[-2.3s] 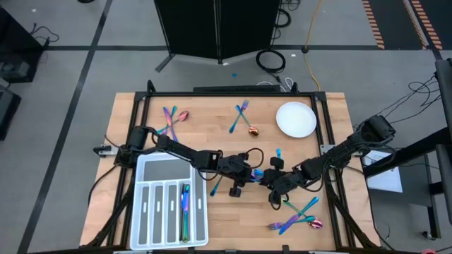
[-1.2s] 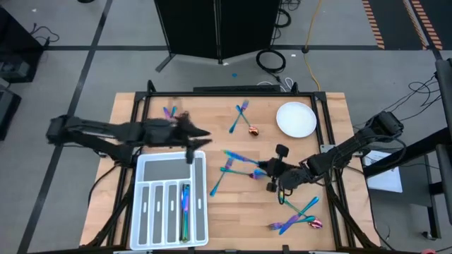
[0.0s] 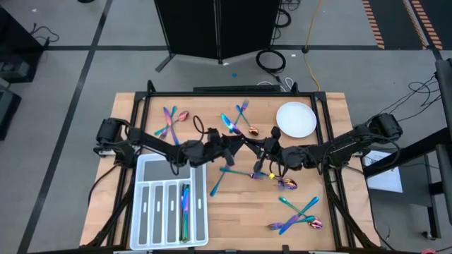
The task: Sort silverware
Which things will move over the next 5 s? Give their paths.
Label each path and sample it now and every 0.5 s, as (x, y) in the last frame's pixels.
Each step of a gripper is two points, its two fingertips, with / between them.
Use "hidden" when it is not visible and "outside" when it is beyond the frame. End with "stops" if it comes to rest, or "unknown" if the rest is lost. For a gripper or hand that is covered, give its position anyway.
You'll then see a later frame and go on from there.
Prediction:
iridescent knife: (236, 131) (236, 131) (235, 130) (235, 132) (234, 130) (209, 145) (189, 182) (185, 206) (185, 212) stops
robot's left gripper: (244, 136)/(246, 139) (242, 131)/(245, 134) (244, 130)/(246, 132) (247, 131)/(247, 131) (246, 129)/(246, 129) (214, 137)/(214, 137) (195, 182)/(195, 183) (187, 205)/(188, 205) (191, 217)/(192, 217) (188, 213)/(191, 214) (184, 208)/(186, 209)
robot's right gripper: (246, 141)/(246, 140) (246, 141)/(246, 140) (245, 141)/(245, 140) (245, 139)/(245, 138) (245, 141)/(248, 134) (253, 150)/(257, 140) stops

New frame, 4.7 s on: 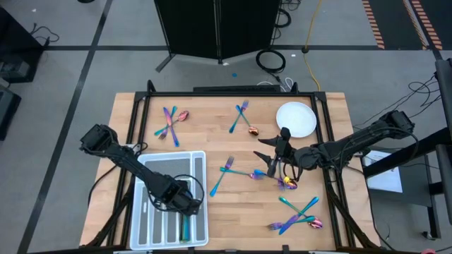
iridescent knife: (299, 216) (299, 216) (299, 216) (299, 216) (299, 216) (299, 216) (299, 216) (300, 213) (298, 207) (290, 201) (276, 198)
robot's left gripper: (181, 211)/(184, 211) (197, 194)/(198, 195) (226, 167)/(226, 169) (215, 150)/(215, 153) (219, 148)/(219, 151) (219, 147)/(219, 150) (219, 148)/(219, 150) (219, 148)/(219, 151) (219, 148)/(219, 151) (219, 150)/(219, 153) (218, 153)/(218, 156)
robot's right gripper: (253, 151)/(258, 141) (254, 151)/(258, 141) (262, 172)/(263, 163) (288, 198)/(287, 189) (312, 202)/(307, 192) (311, 204)/(311, 203) (310, 207)/(310, 207) (312, 202)/(312, 202) (309, 193)/(309, 193) (302, 188)/(302, 188) (282, 189)/(282, 189)

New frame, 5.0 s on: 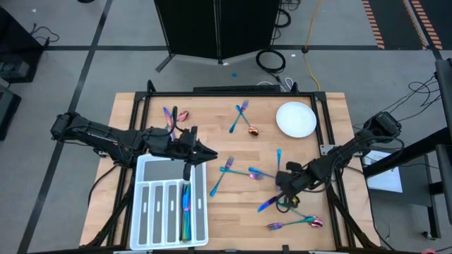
iridescent knife: (276, 198) (276, 199) (264, 196) (257, 193) (257, 194) (256, 195) (255, 197) (254, 198) (255, 198) (255, 196) (255, 195)
robot's left gripper: (218, 153)/(218, 156) (217, 156)/(217, 159) (215, 164)/(214, 167) (223, 179)/(223, 183) (247, 189)/(247, 192) (248, 185)/(248, 188) (249, 184)/(249, 186) (251, 185)/(251, 193) (249, 186)/(249, 193) (248, 190)/(247, 198) (257, 193)/(256, 202)
robot's right gripper: (282, 189)/(282, 189) (279, 197)/(279, 197) (261, 194)/(261, 194) (268, 188)/(268, 188) (284, 186)/(284, 186) (276, 194)/(276, 194) (273, 196)/(273, 196) (276, 196)/(276, 196) (275, 197)/(275, 197) (276, 199)/(276, 199) (277, 201)/(277, 201)

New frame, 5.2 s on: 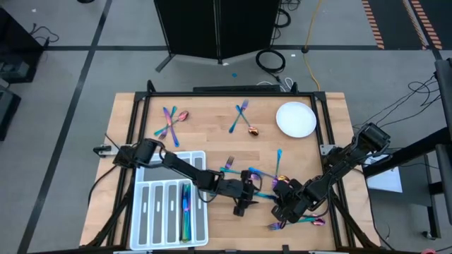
robot's left gripper: (261, 192)/(259, 203) (255, 188)/(253, 199) (253, 192)/(251, 199) (250, 193)/(250, 198) (250, 194)/(250, 196) (253, 194)/(253, 195) (253, 195)/(253, 196) (252, 194)/(252, 194) (239, 189)/(239, 189) (240, 188)/(240, 190) (247, 183)/(247, 190)
robot's right gripper: (277, 201)/(277, 201) (277, 200)/(277, 200) (277, 200)/(277, 200) (276, 201)/(276, 201) (275, 199)/(275, 199) (275, 194)/(275, 194) stops

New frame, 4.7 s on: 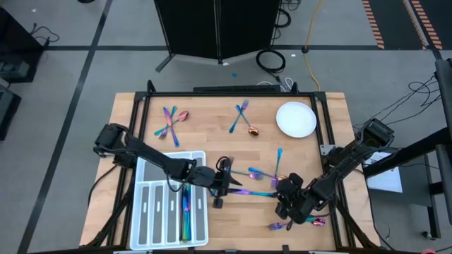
robot's left gripper: (242, 186)/(242, 191) (250, 185)/(249, 191) (253, 189)/(251, 196) (251, 189)/(250, 195) (252, 188)/(250, 195) (254, 188)/(252, 196) (253, 190)/(252, 194) (253, 190)/(252, 192) (253, 189)/(252, 191) (252, 188)/(252, 190) (254, 192)/(254, 194)
robot's right gripper: (273, 194)/(273, 194) (275, 193)/(275, 193) (275, 194)/(275, 194) (274, 195)/(274, 195) (275, 195)/(275, 195) (275, 196)/(275, 196) (275, 195)/(275, 195) (275, 195)/(275, 195) (274, 195)/(274, 195) (268, 196)/(268, 196) (263, 199)/(264, 191)

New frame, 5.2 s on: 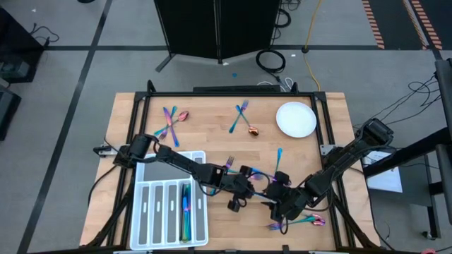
iridescent knife: (252, 193) (251, 193) (250, 192) (251, 190) (251, 183) (242, 168) (221, 170) (219, 165) stops
robot's left gripper: (255, 191)/(254, 194) (256, 192)/(255, 194) (259, 193)/(258, 195) (259, 192)/(258, 193) (249, 181)/(248, 186) (217, 175)/(217, 180) (219, 171)/(218, 176) (222, 172)/(221, 176) (222, 170)/(222, 174) stops
robot's right gripper: (261, 202)/(263, 192) (261, 204)/(263, 193) (260, 203)/(262, 193) (263, 196)/(263, 196) (264, 189)/(264, 189) (255, 173)/(255, 173) (230, 179)/(230, 179) (226, 173)/(226, 173) stops

